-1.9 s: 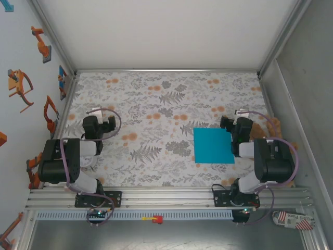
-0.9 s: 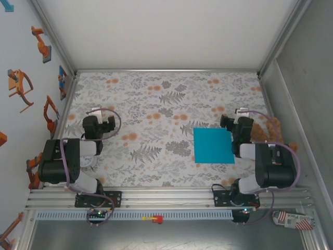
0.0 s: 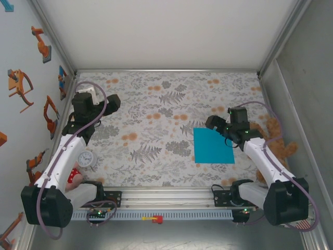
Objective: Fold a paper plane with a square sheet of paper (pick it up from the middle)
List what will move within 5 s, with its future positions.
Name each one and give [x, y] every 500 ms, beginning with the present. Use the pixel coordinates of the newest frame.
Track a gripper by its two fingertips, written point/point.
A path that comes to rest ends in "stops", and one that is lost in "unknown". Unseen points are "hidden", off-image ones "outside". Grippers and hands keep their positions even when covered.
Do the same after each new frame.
teal square paper sheet: [213, 145] [213, 145] [202, 138] [179, 131] [174, 129] [173, 129] [173, 128] [171, 125] [168, 122] [166, 114] [163, 106]
robot's left gripper: [99, 103]/[116, 98] [107, 106]/[122, 101] [113, 109]/[127, 104] [122, 116]/[135, 109] [150, 123]/[161, 118] [161, 123]/[170, 120] [161, 125]/[171, 121] [162, 125]/[172, 121] [162, 126]/[173, 122] [164, 127]/[171, 125] [161, 109]/[164, 108]
robot's right gripper: [209, 122]/[224, 130] [201, 134]/[213, 142] [192, 131]/[204, 138] [163, 119]/[173, 125] [185, 125]/[191, 128] [187, 130]/[191, 132] [185, 130]/[189, 131] [181, 127]/[184, 129] [175, 127]/[178, 128] [175, 128]/[178, 129] [180, 109]/[186, 113]

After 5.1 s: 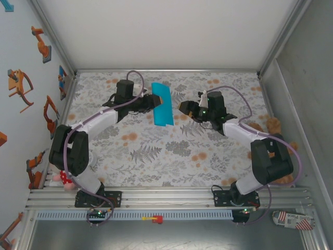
teal square paper sheet: [163, 104] [164, 104] [166, 104] [165, 107] [173, 109] [186, 113] [175, 124] [171, 123] stops
robot's left gripper: [160, 105]/[163, 103] [163, 103]/[165, 101] [162, 105]/[165, 102] [161, 108]/[164, 106] [144, 111]/[153, 104] [129, 112]/[141, 106] [133, 120]/[144, 113] [150, 126]/[158, 121] [159, 125]/[167, 121] [162, 126]/[169, 124] [161, 126]/[168, 124]
robot's right gripper: [178, 107]/[185, 112] [172, 101]/[176, 106] [171, 100]/[173, 103] [173, 103]/[173, 103] [183, 103]/[183, 103] [185, 102]/[185, 102] [165, 112]/[166, 112] [171, 118]/[171, 118] [174, 119]/[174, 119] [174, 120]/[174, 120] [176, 117]/[178, 119]

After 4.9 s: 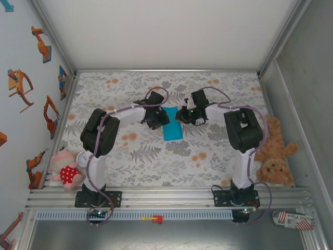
robot's right gripper: [175, 118]/[176, 119] [186, 113]/[189, 115] [187, 115]/[190, 117] [186, 116]/[189, 118] [186, 118]/[189, 120] [186, 118]/[189, 120] [182, 121]/[184, 122] [178, 123]/[179, 123] [177, 124]/[177, 125] [178, 127]/[178, 127] [176, 132]/[176, 132]

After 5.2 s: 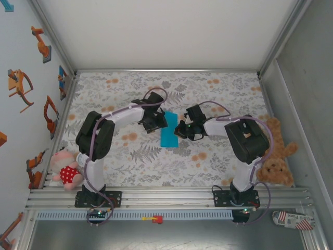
robot's left gripper: [156, 130]/[165, 127] [167, 124]/[171, 122] [173, 126]/[174, 126] [170, 130]/[171, 129] [168, 129]/[169, 129] [158, 127]/[160, 126] [164, 121]/[165, 121] [163, 121]/[164, 120] [157, 110]/[159, 110] [158, 112]/[160, 111] [163, 116]/[165, 116]

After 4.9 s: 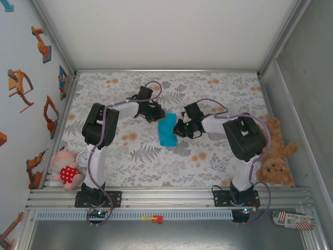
robot's left gripper: [164, 118]/[165, 117] [157, 108]/[158, 107] [168, 119]/[170, 118] [162, 134]/[163, 133] [147, 132]/[148, 132] [165, 136]/[166, 136] [153, 141]/[154, 141] [166, 138]/[166, 137] [158, 147]/[159, 147] [154, 137]/[157, 136] [163, 129]/[167, 127]
robot's right gripper: [174, 134]/[174, 134] [174, 135]/[174, 135] [174, 134]/[174, 135] [174, 135]/[174, 135] [174, 135]/[175, 135] [175, 135]/[175, 135] [175, 135]/[175, 135] [175, 135]/[175, 135] [175, 135]/[175, 135] [178, 129]/[178, 129] [182, 128]/[190, 131]

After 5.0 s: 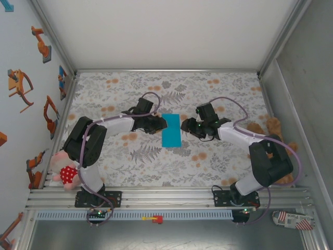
robot's left gripper: [163, 129]/[167, 127] [164, 126]/[169, 124] [163, 127]/[167, 125] [163, 127]/[167, 125] [163, 127]/[167, 125] [163, 127]/[167, 125] [164, 122]/[167, 120] [164, 126]/[167, 125] stops
robot's right gripper: [182, 127]/[190, 131] [182, 134]/[188, 138] [179, 139]/[184, 143] [177, 142]/[181, 145] [177, 141]/[180, 143] [179, 141]/[179, 141] [181, 142]/[181, 142] [178, 140]/[178, 140] [169, 133]/[169, 133] stops

